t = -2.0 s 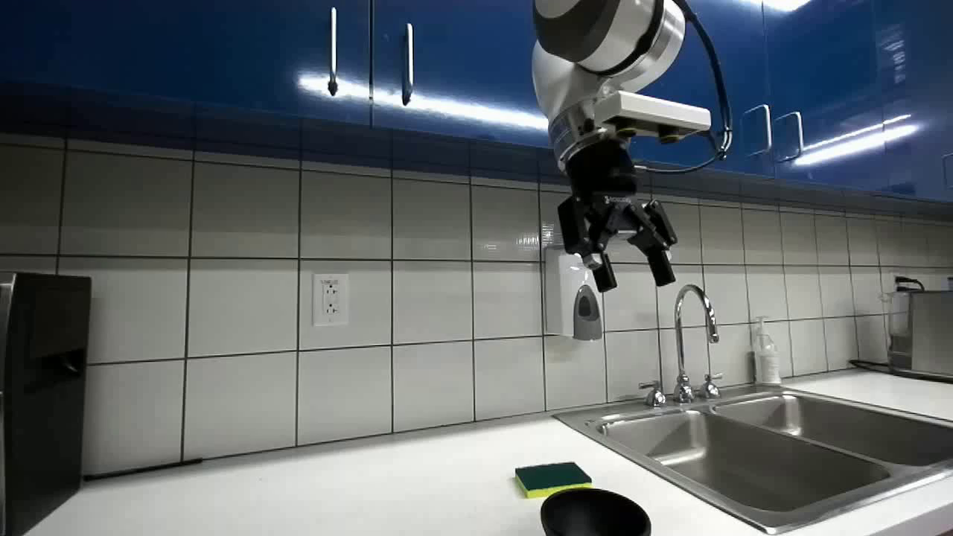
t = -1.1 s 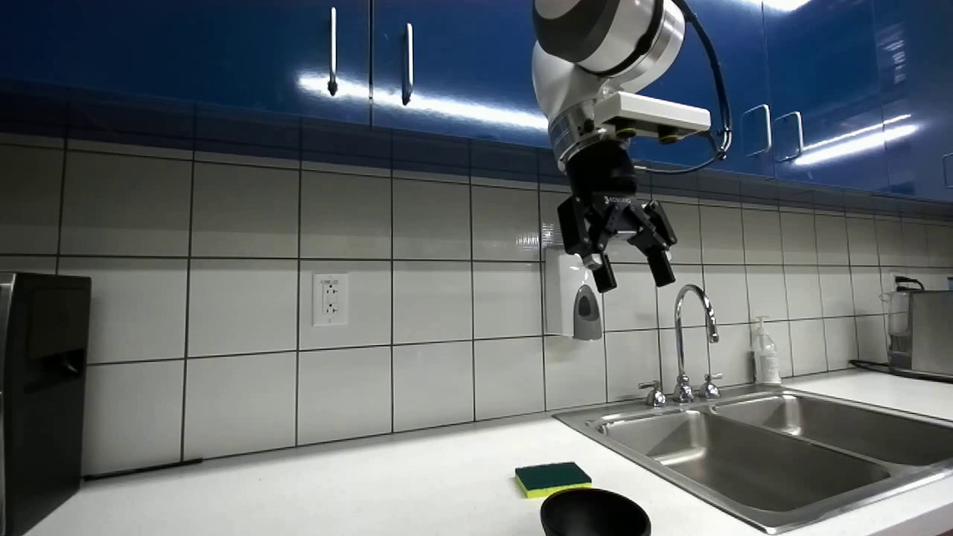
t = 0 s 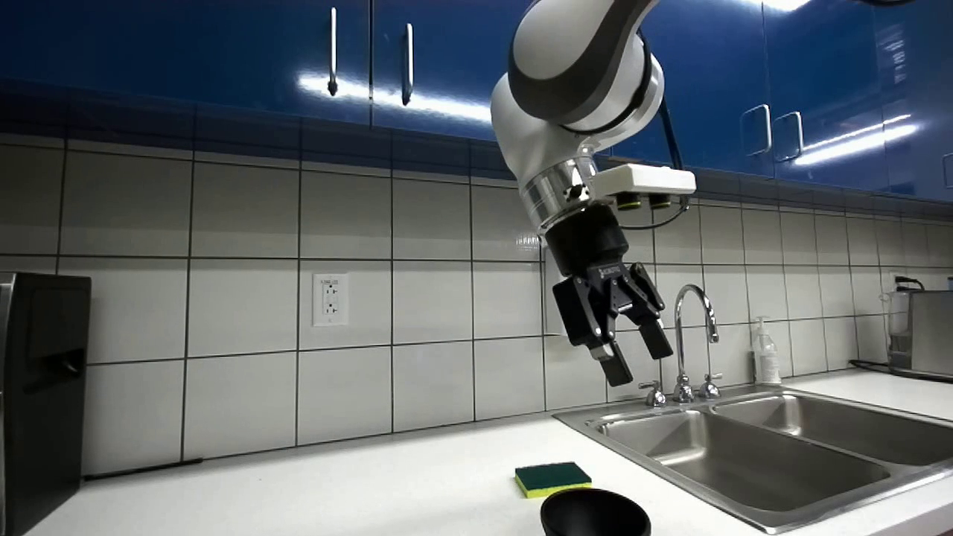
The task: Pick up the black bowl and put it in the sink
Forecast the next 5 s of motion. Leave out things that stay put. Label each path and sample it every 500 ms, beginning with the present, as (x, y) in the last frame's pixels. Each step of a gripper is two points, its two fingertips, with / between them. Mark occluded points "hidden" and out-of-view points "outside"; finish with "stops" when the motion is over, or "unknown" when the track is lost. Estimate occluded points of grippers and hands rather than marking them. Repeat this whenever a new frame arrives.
black bowl: (596, 529) (596, 529) (596, 529) (596, 529) (596, 529) (596, 529) (596, 522) (598, 498) (599, 474) (628, 453) (674, 434)
gripper: (658, 357)/(625, 381) (640, 408)/(610, 439) (622, 453)/(592, 490) (625, 497)/outside (611, 523)/outside outside outside outside (573, 491)/(571, 495) (609, 452)/(607, 455) (653, 426)/(650, 428)

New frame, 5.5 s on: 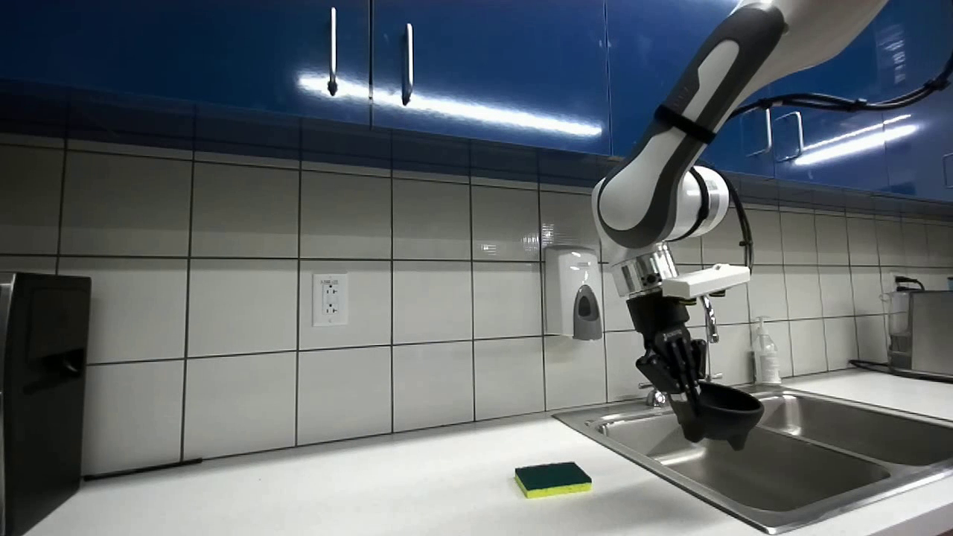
black bowl: (724, 414) (748, 416) (771, 418) (752, 423) (742, 429) (751, 448) (768, 473) (773, 493) (770, 512) stops
gripper: (695, 415)/(692, 417) (724, 409)/(720, 410) (741, 417)/(737, 418) (718, 421)/(714, 422) (713, 426)/(709, 426) (720, 444)/(716, 444) (737, 468)/(732, 468) (743, 487)/(738, 488) (747, 511)/(742, 511) (744, 517)/(739, 517) (757, 516)/(726, 514)

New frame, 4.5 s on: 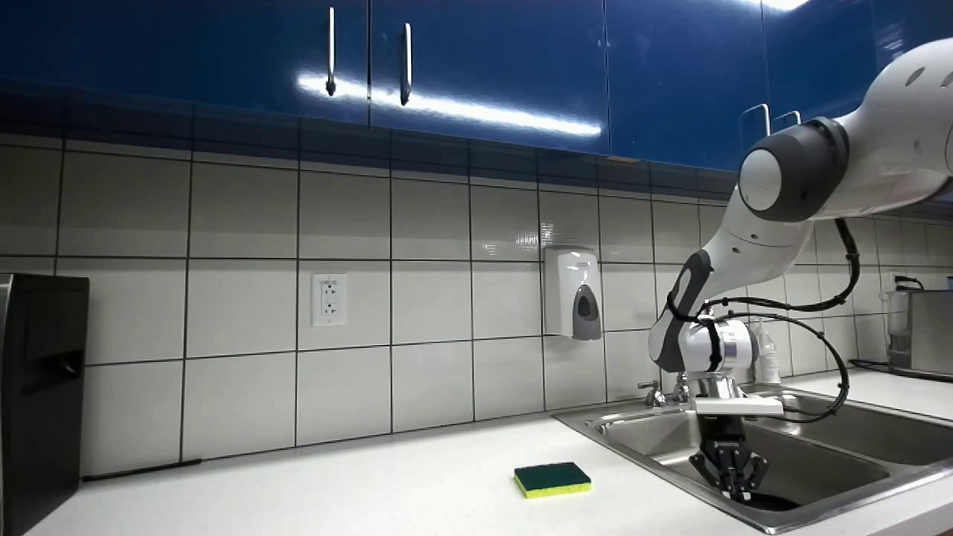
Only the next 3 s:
gripper: (744, 517)/(739, 517) (757, 515)/(725, 513) (750, 484)/(700, 482) (728, 443)/(681, 443) (715, 418)/(669, 424) (724, 402)/(678, 413) (738, 388)/(693, 401)

